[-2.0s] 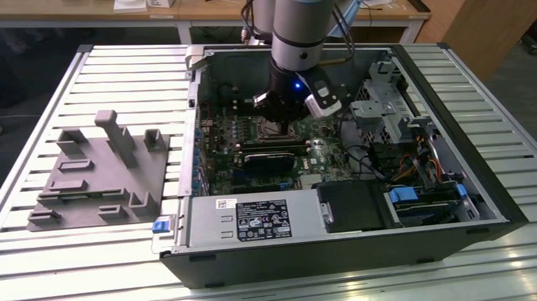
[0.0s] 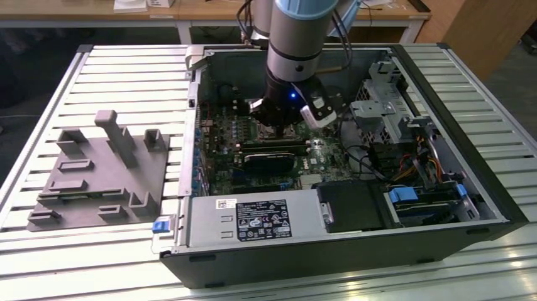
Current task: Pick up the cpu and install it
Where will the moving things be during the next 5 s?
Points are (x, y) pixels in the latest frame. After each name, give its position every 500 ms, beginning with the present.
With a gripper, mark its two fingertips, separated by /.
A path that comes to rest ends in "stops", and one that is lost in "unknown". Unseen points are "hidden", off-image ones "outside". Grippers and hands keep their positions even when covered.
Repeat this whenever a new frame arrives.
gripper: (278, 137)/(278, 137) (275, 139)/(274, 139) (271, 140)/(271, 140) (271, 142)/(271, 142) (270, 142)/(270, 142) (267, 143)/(267, 143) (263, 142)/(263, 142) (261, 141)/(261, 141) stops

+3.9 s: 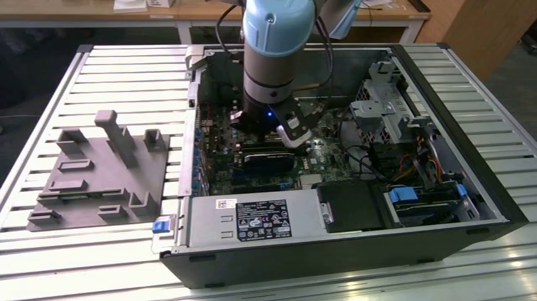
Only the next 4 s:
gripper: (261, 141)/(261, 141) (260, 140)/(260, 140) (259, 140)/(258, 140) (258, 140)/(258, 140) (258, 140)/(257, 140) (258, 139)/(257, 139) (258, 137)/(257, 137) (258, 134)/(257, 134) (258, 130)/(257, 130)

